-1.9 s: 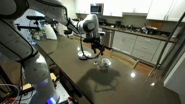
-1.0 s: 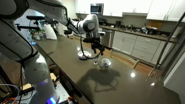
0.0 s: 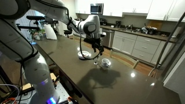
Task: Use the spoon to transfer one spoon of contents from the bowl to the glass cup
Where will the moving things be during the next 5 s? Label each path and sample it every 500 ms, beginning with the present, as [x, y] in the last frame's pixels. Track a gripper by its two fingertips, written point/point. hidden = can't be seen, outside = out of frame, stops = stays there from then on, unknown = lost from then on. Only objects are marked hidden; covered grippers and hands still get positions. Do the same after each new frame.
gripper: [101, 55]/[96, 52] [100, 56]/[95, 52] [99, 58]/[95, 53] [98, 59]/[95, 53] [98, 59]/[95, 53] [97, 59]/[95, 53] [97, 59]/[96, 53] [98, 59]/[97, 54] [99, 58]/[99, 56] stops

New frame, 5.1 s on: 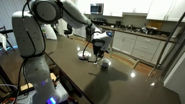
metal spoon: [97, 58] [96, 58] [96, 57] [96, 55] [96, 54] [97, 52] [96, 51] [95, 51] [92, 50] [89, 50] [87, 51]
gripper: [98, 57]/[98, 57] [98, 57]/[98, 57] [97, 55]/[97, 55] [97, 55]/[97, 55] [98, 53]/[98, 53] [98, 51]/[98, 51] [98, 50]/[98, 50] [96, 50]/[96, 50] [93, 49]/[93, 48] [91, 48]/[91, 48] [88, 48]/[88, 48]

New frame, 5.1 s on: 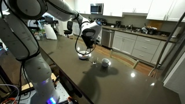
gripper: [88, 49]/[88, 49] [86, 51]/[86, 51] [86, 51]/[85, 51] [87, 52]/[86, 51] [88, 51]/[88, 51] [89, 52]/[89, 52] [89, 52]/[88, 52] [89, 52]/[88, 52] [88, 53]/[88, 52] [87, 53]/[86, 52] [86, 53]/[86, 53]

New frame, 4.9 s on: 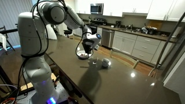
metal spoon: [86, 54] [86, 54] [86, 54] [86, 54] [86, 54] [87, 53] [88, 53] [89, 52] [90, 51] [92, 51] [93, 51]
spoonful of colorful food pieces: [82, 55] [82, 55] [82, 55] [82, 55] [82, 55] [83, 54] [84, 54] [85, 53] [86, 52] [88, 51] [89, 52]
gripper: [86, 53]/[86, 53] [86, 54]/[86, 54] [86, 54]/[86, 54] [86, 53]/[86, 53] [87, 53]/[87, 53] [87, 52]/[87, 52] [89, 52]/[88, 51] [89, 51]/[89, 51] [90, 50]/[90, 49] [92, 50]/[92, 49] [93, 51]/[93, 50]

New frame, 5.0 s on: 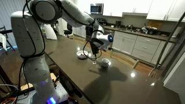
metal spoon: [93, 51] [94, 52] [96, 53] [97, 53] [98, 54] [99, 55] [99, 56] [99, 56] [98, 57] stops
spoonful of colorful food pieces: [89, 52] [91, 53] [92, 53] [94, 54] [95, 55] [96, 56] [96, 56] [95, 57] [95, 58] [94, 59] [94, 60]
gripper: [93, 51]/[93, 50] [94, 51]/[94, 51] [96, 52]/[96, 51] [97, 53]/[97, 52] [99, 54]/[99, 53] [100, 55]/[100, 54] [100, 55]/[100, 55] [99, 56]/[99, 56] stops

